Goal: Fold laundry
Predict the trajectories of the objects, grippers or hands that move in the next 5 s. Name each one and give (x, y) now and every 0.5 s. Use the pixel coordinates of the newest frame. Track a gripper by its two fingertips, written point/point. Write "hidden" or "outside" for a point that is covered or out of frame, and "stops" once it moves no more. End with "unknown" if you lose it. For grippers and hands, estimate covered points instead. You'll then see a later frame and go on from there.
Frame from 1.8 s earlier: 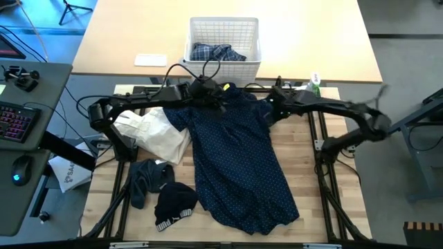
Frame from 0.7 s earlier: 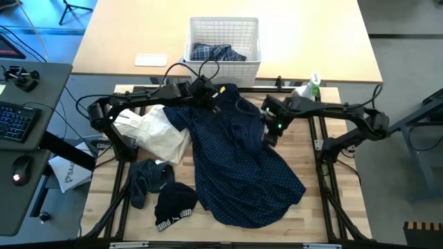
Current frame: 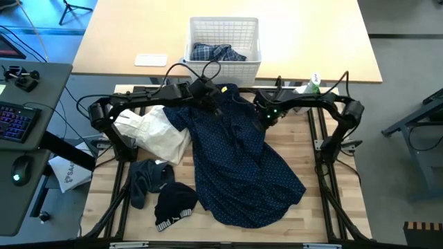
robot's left gripper: (219, 106)/(222, 110) (226, 115)/(227, 116) (227, 118)/(228, 120) (229, 119)/(230, 121) (228, 119)/(230, 121) (228, 119)/(230, 121) (225, 121)/(226, 123) (219, 123)/(221, 126) (204, 126)/(205, 128) (194, 122)/(195, 125) (223, 113)/(225, 115)
robot's right gripper: (262, 128)/(264, 127) (270, 115)/(271, 115) (259, 131)/(262, 130) (268, 103)/(268, 103) (265, 133)/(269, 131) (265, 136)/(265, 135) (275, 101)/(275, 101) (283, 86)/(283, 86) (235, 105)/(235, 105) (232, 108)/(236, 103) (271, 149)/(275, 144)

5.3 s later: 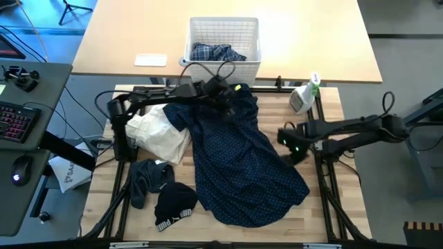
navy polka-dot shirt: (237, 158) (237, 158) (237, 158) (237, 158) (236, 157) (235, 156) (236, 155) (237, 153) (235, 149) (231, 145) (240, 145)
robot's left gripper: (233, 108)/(234, 110) (240, 104)/(243, 108) (229, 105)/(232, 110) (231, 105)/(231, 105) (238, 90)/(238, 90) (236, 88)/(236, 88) (238, 86)/(238, 86) (248, 71)/(248, 71) (244, 53)/(244, 53) (239, 66)/(239, 66) (260, 71)/(260, 71)
robot's right gripper: (289, 168)/(294, 165) (286, 185)/(291, 184) (283, 186)/(286, 186) (278, 193)/(280, 192) (295, 184)/(296, 184) (299, 176)/(307, 174) (298, 179)/(299, 179) (309, 190)/(309, 190) (308, 182)/(308, 182) (280, 204)/(280, 204) (315, 182)/(315, 182)

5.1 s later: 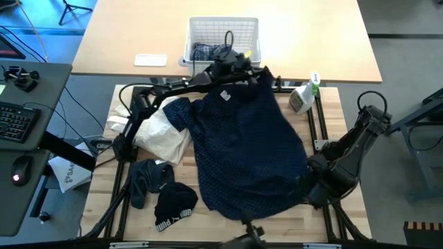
navy polka-dot shirt: (242, 145) (232, 152) stops
robot's left gripper: (265, 69)/(265, 69) (234, 81)/(234, 81) (215, 91)/(215, 91) (205, 96)/(206, 98) (211, 98)/(214, 104) (232, 106)/(234, 112) (232, 106)/(235, 113) (232, 106)/(235, 112) (231, 99)/(236, 103) (228, 97)/(233, 101) (230, 102)/(235, 105)
robot's right gripper: (316, 181)/(316, 181) (275, 198)/(275, 198) (269, 200)/(269, 200) (264, 203)/(266, 200) (276, 191)/(282, 187) (277, 184)/(283, 180) (278, 187)/(284, 183) (278, 187)/(284, 183) (278, 187)/(284, 183) (275, 182)/(281, 177) (274, 182)/(279, 178)

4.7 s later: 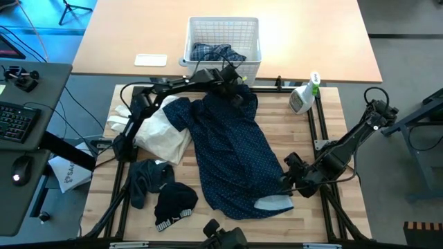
navy polka-dot shirt: (232, 154) (232, 154) (232, 153) (233, 151) (234, 150) (238, 156) (241, 161) (245, 165) (248, 169) stops
robot's left gripper: (230, 98)/(235, 101) (231, 106)/(233, 108) (248, 88)/(248, 88) (247, 68)/(247, 68) (241, 78)/(241, 78) (241, 84)/(241, 84) (238, 103)/(238, 103) (232, 102)/(235, 107) (241, 110)/(245, 114) (242, 109)/(242, 110) (249, 88)/(249, 88)
robot's right gripper: (274, 182)/(280, 177) (274, 182)/(279, 178) (272, 179)/(278, 175) (270, 176)/(276, 173) (269, 184)/(274, 181) (271, 182)/(271, 182) (288, 202)/(288, 202) (292, 209)/(292, 209) stops

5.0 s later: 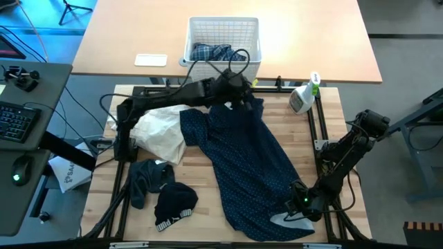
robot's left gripper: (249, 88)/(249, 88) (254, 81)/(254, 81) (239, 94)/(239, 94) (241, 89)/(241, 89) (243, 93)/(243, 93) (244, 94)/(244, 94) (252, 72)/(252, 72) (259, 65)/(259, 65) (240, 89)/(240, 89) (234, 99)/(234, 99) (222, 104)/(223, 106)
robot's right gripper: (290, 209)/(290, 209) (289, 206)/(289, 206) (286, 205)/(286, 205) (292, 208)/(292, 208) (276, 206)/(280, 204) (277, 208)/(278, 208) (287, 212)/(287, 212) (312, 202)/(312, 202) (276, 219)/(276, 219) (270, 238)/(270, 238) (262, 233)/(264, 229)

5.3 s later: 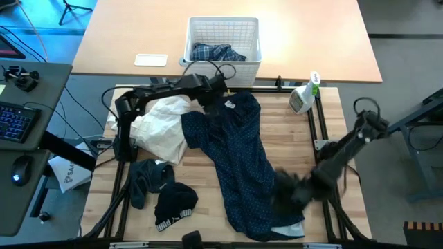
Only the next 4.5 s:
robot's left gripper: (208, 101)/(210, 107) (197, 100)/(200, 106) (194, 109)/(197, 114) (188, 115)/(193, 120) (173, 127)/(182, 130) (178, 110)/(187, 112) (184, 115)/(189, 117) (171, 114)/(175, 116) (172, 118)/(178, 120) (184, 127)/(184, 127)
robot's right gripper: (268, 199)/(272, 194) (244, 128)/(244, 128) (240, 109)/(240, 109) (256, 87)/(256, 87) (252, 111)/(252, 111) (255, 120)/(255, 120) (253, 119)/(253, 119) stops

